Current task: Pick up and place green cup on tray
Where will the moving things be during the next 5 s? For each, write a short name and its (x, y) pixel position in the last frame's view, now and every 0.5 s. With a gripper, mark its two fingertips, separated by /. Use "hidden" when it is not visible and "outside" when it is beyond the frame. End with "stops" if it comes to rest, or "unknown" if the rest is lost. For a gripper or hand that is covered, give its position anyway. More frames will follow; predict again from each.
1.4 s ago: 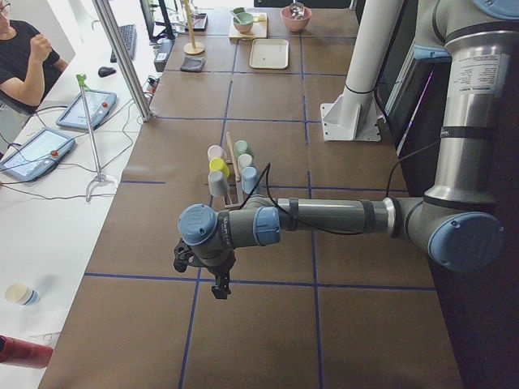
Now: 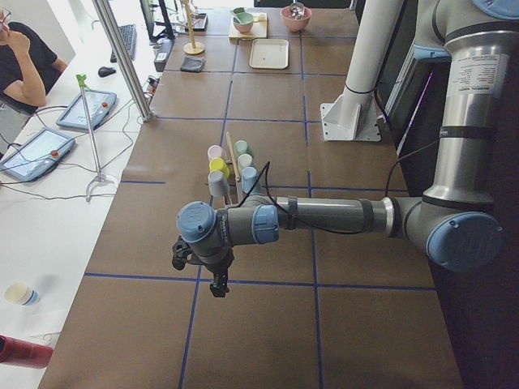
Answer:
robot's right gripper: (261, 9)/(262, 4) (259, 10)/(260, 5) (259, 13)/(259, 8) (261, 16)/(262, 11) (267, 29)/(269, 23) (270, 38)/(271, 32) (272, 42)/(273, 36) (274, 44)/(275, 38) (275, 45)/(275, 42) stops

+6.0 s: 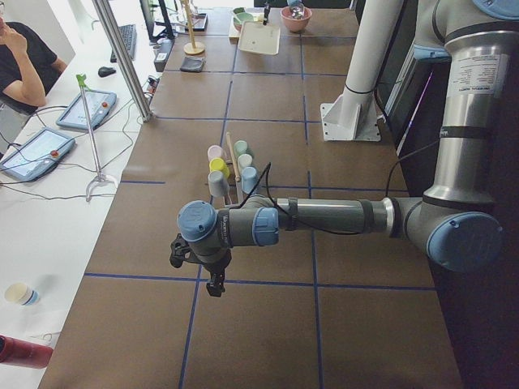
cream rectangular tray: (259, 38) (257, 52) (254, 65) (253, 80) (256, 95) (259, 111) (261, 118) stops
robot's left gripper: (222, 290)/(228, 260) (222, 290)/(228, 260) (222, 289)/(228, 260) (222, 289)/(228, 260) (223, 290)/(229, 261) (222, 290)/(229, 261) (222, 290)/(228, 260) (216, 284)/(223, 255) (197, 259)/(208, 232) (194, 219)/(209, 196) (203, 187)/(223, 171)
robot's right gripper: (266, 28)/(266, 28) (258, 23)/(258, 23) (256, 38)/(257, 38) (263, 71)/(263, 70) (264, 89)/(264, 89) (265, 93)/(265, 93) (267, 95)/(267, 94) (263, 94)/(265, 88) (256, 83)/(260, 77) (250, 75)/(255, 69) (244, 62)/(248, 56)

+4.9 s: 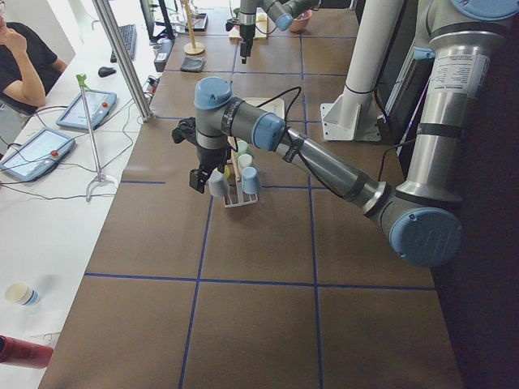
robot's left gripper: (201, 193)/(220, 174) (215, 170)/(237, 161) (225, 145)/(248, 149) (234, 131)/(255, 143) (252, 121)/(269, 139) (252, 119)/(266, 136) (249, 126)/(261, 141) (246, 134)/(257, 149) (239, 139)/(250, 154) (237, 142)/(247, 157) (237, 145)/(246, 157)
robot's right gripper: (246, 66)/(250, 60) (242, 52)/(244, 45) (242, 43)/(244, 36) (242, 42)/(244, 34) (243, 42)/(245, 35) (243, 41)/(245, 34) (242, 33)/(244, 27) stops

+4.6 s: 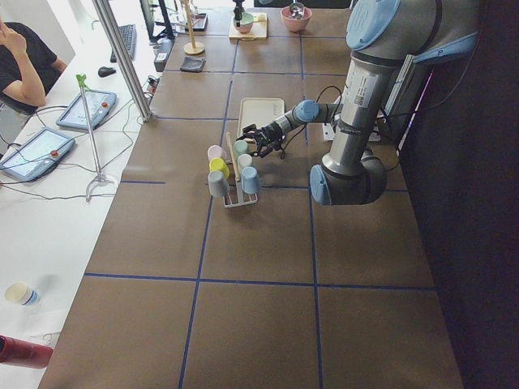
green cup: (243, 150) (242, 149) (241, 147) (241, 145) (240, 142) (240, 140) (240, 133) (240, 122) (241, 110) (245, 99) (247, 94)
robot's left gripper: (237, 143)/(247, 157) (237, 145)/(246, 157) (237, 145)/(244, 155) (237, 143)/(244, 152) (236, 139)/(244, 148) (237, 137)/(244, 147) (237, 131)/(245, 140) (234, 119)/(242, 130) (235, 103)/(244, 116) (240, 95)/(251, 106) (245, 90)/(255, 94)

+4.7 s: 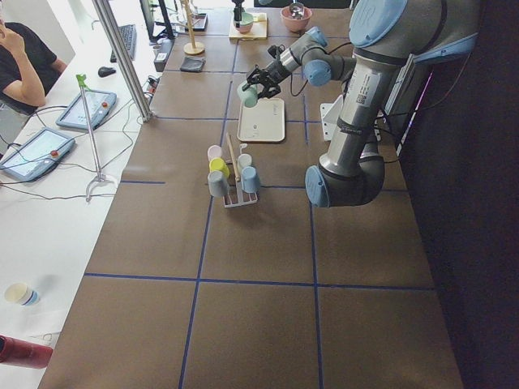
green cup: (247, 95) (247, 93) (247, 91) (248, 95) (249, 102) (251, 108) (252, 107) stops
robot's left gripper: (243, 91)/(253, 100) (244, 92)/(254, 92) (243, 93)/(252, 89) (242, 109)/(251, 104) (243, 114)/(252, 109) (249, 112)/(258, 106) (251, 111)/(259, 105) (251, 111)/(260, 105) (250, 112)/(261, 104) (250, 110)/(262, 101) (248, 101)/(261, 92)
robot's right gripper: (240, 31)/(242, 25) (240, 30)/(242, 24) (240, 29)/(242, 23) (240, 21)/(241, 15) (244, 16)/(245, 11) stops

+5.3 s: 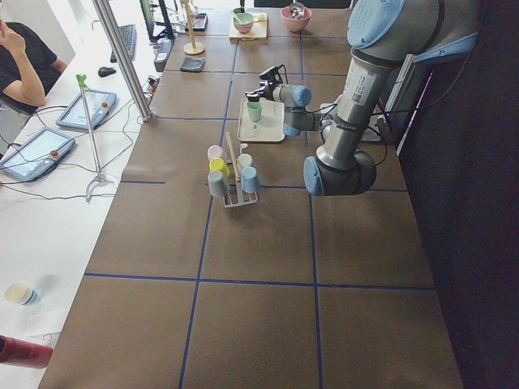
robot's left gripper: (246, 94)/(259, 85) (237, 92)/(251, 82) (222, 97)/(238, 85) (205, 137)/(221, 119) (190, 201)/(206, 179) (198, 241)/(211, 217) (212, 274)/(222, 245) (226, 292)/(233, 262) stops
robot's right gripper: (245, 16)/(245, 11) (245, 16)/(245, 10) (244, 15)/(245, 10) (245, 11)/(245, 6) (250, 7)/(251, 1) (256, 6)/outside (258, 6)/(259, 1) stops

